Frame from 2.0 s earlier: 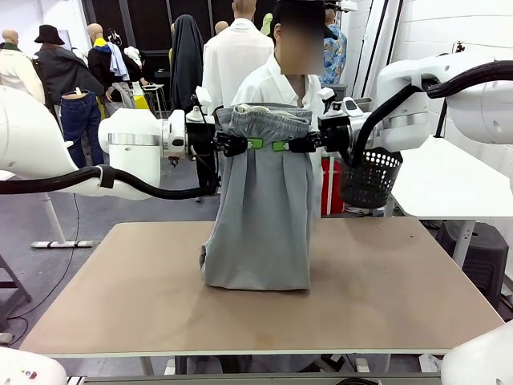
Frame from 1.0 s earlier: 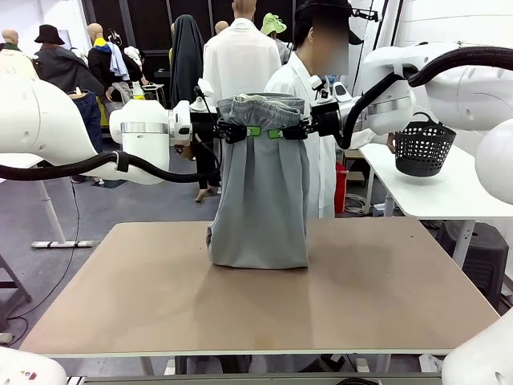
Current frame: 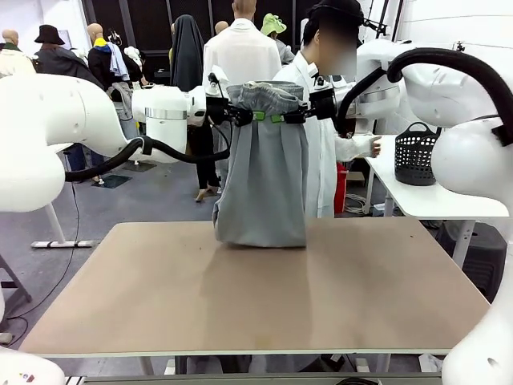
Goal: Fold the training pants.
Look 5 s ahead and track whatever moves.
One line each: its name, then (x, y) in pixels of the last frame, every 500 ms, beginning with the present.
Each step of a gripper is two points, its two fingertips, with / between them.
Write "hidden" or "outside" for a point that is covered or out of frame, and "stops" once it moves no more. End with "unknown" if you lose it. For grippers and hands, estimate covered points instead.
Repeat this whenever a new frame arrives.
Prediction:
gray training pants: (263, 168) (263, 176) (263, 183) (263, 191) (265, 203) (264, 206) (264, 213) (263, 227) (263, 234) stops
left gripper: (265, 115)/(264, 119) (263, 127)/(262, 130) (261, 138)/(260, 142) (260, 152)/(259, 155) (262, 171)/(261, 175) (262, 175)/(261, 178) (262, 185)/(261, 188) (262, 204)/(261, 207) (261, 211)/(260, 214) stops
right gripper: (271, 119)/(273, 122) (269, 129)/(271, 133) (268, 140)/(270, 143) (268, 153)/(269, 156) (270, 172)/(272, 175) (270, 176)/(272, 179) (271, 186)/(273, 189) (273, 204)/(274, 207) (273, 211)/(274, 214) stops

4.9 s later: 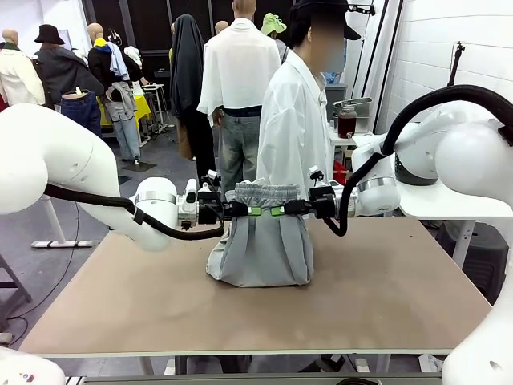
gray training pants: (262, 237) (262, 237) (262, 244) (262, 247) (262, 250) (262, 253) (262, 255) stops
left gripper: (261, 211)/(260, 214) (260, 208)/(259, 211) (261, 217)/(260, 221) (261, 222)/(260, 225) (262, 227)/(261, 230) (264, 232)/(262, 235) (263, 235)/(262, 238) (263, 238)/(261, 241) (259, 234)/(251, 249) (252, 226)/(241, 248) (238, 219)/(230, 243)
right gripper: (271, 211)/(273, 214) (270, 209)/(272, 212) (270, 218)/(272, 221) (271, 223)/(272, 226) (271, 227)/(273, 231) (273, 233)/(274, 236) (272, 236)/(274, 239) (272, 239)/(273, 242) (275, 234)/(282, 249) (283, 226)/(292, 247) (295, 219)/(308, 236)

